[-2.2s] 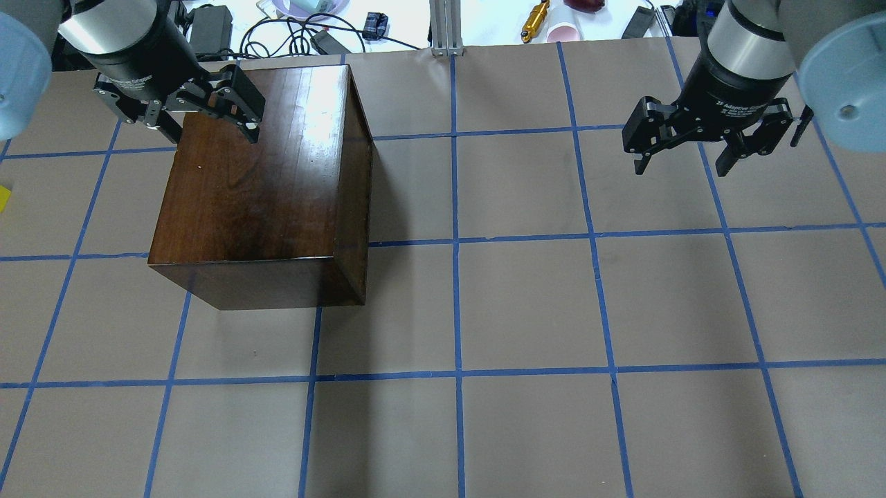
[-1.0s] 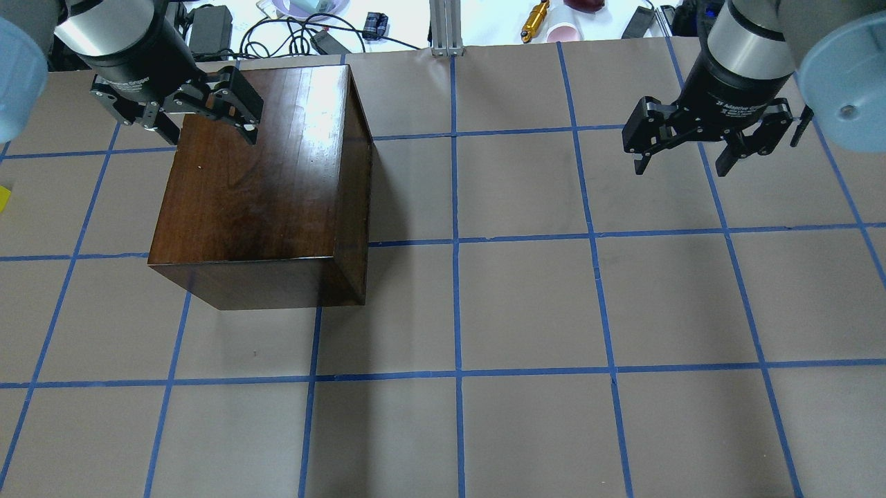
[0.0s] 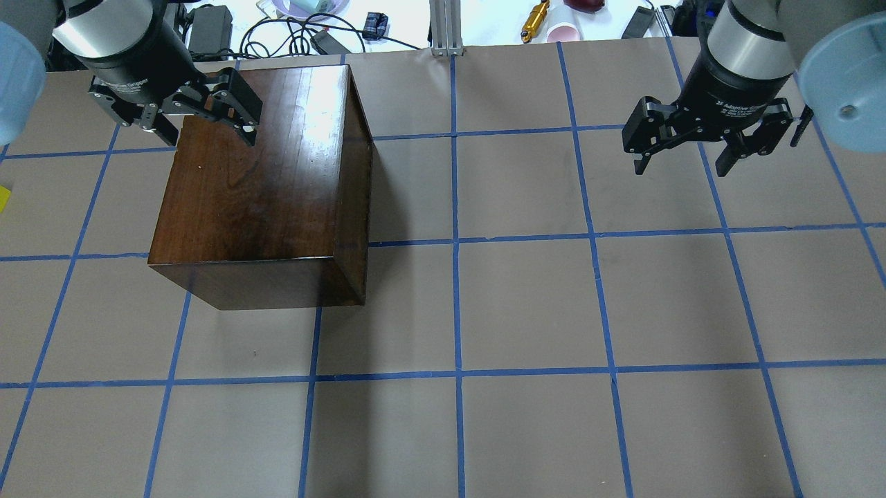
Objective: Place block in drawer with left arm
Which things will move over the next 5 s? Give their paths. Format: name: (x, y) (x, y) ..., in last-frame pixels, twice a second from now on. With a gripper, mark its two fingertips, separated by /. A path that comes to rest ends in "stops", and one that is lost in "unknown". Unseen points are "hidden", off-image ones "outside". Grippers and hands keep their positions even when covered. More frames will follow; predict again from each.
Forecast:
robot's left gripper: (178, 139)/(251, 140) (178, 139)/(251, 140) (178, 139)/(251, 140) (144, 134)/(214, 131) (96, 145)/(158, 143) (89, 148)/(139, 146) (102, 163)/(141, 160) (124, 179)/(158, 171) (147, 189)/(178, 174) (153, 196)/(184, 181) (155, 205)/(187, 188)

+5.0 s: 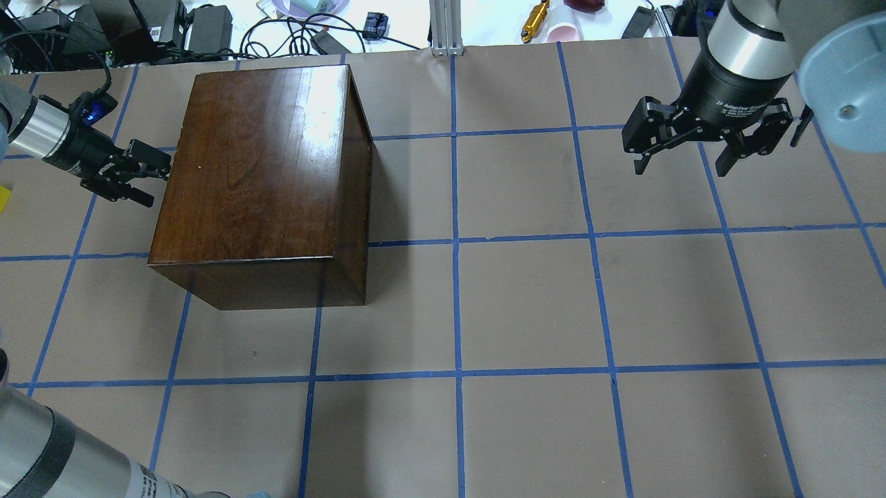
wooden drawer: (256, 180) (252, 181) (241, 181) (232, 181) (225, 181) (219, 182) (213, 183) (206, 183) (199, 183) (194, 183) (192, 183)
robot's left gripper: (155, 205)/(187, 188) (147, 206)/(180, 191) (134, 206)/(167, 194) (118, 200)/(154, 190) (110, 201)/(147, 193) (104, 200)/(141, 192) (94, 199)/(133, 192) (86, 200)/(125, 194) (75, 203)/(116, 198) stops

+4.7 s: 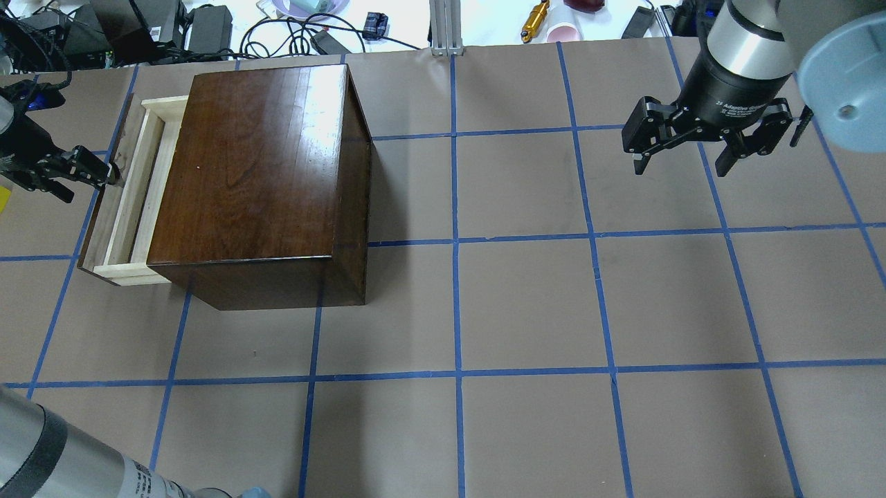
wooden drawer: (192, 183) (191, 183) (180, 184) stops
robot's left gripper: (73, 200)/(112, 196) (71, 199)/(111, 195) (48, 204)/(88, 199) (42, 205)/(85, 198) (41, 198)/(87, 187) (13, 177)/(61, 168) outside/(25, 159) outside outside outside outside

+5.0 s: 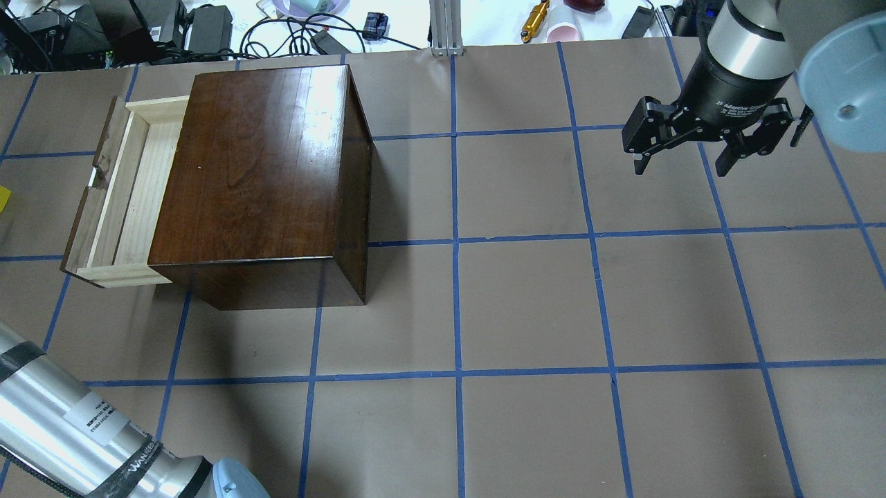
yellow block: (1, 199) (1, 199) (1, 199) (0, 195) hidden hidden hidden (36, 147) (69, 155) (116, 164) (136, 171)
robot's left gripper: outside outside/(1, 188) outside/(1, 190) outside outside outside outside outside/(22, 134) (67, 144)/(99, 142) (107, 156)/(138, 153) (124, 164)/(155, 160)

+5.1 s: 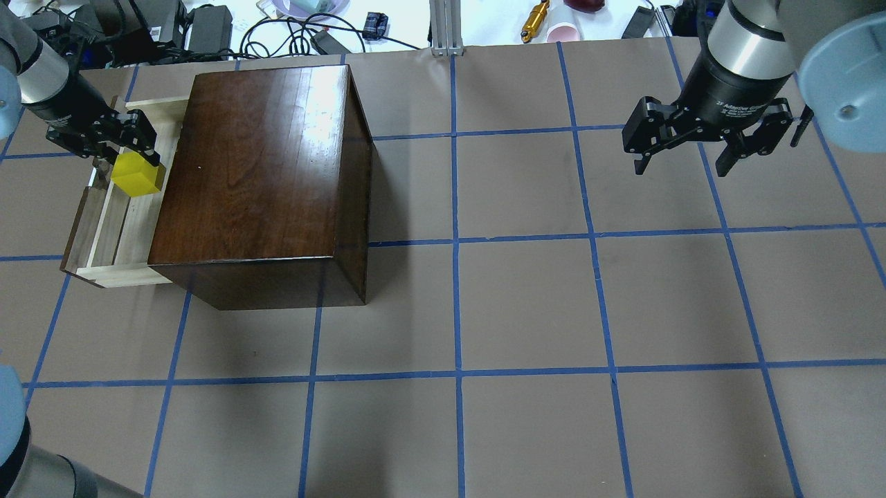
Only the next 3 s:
robot's left gripper: (127, 167)/(158, 164) (119, 172)/(167, 166) (95, 159)/(149, 152) (67, 153)/(130, 146) (106, 142)/(175, 137) (175, 143)/(246, 138) (186, 141)/(257, 138)

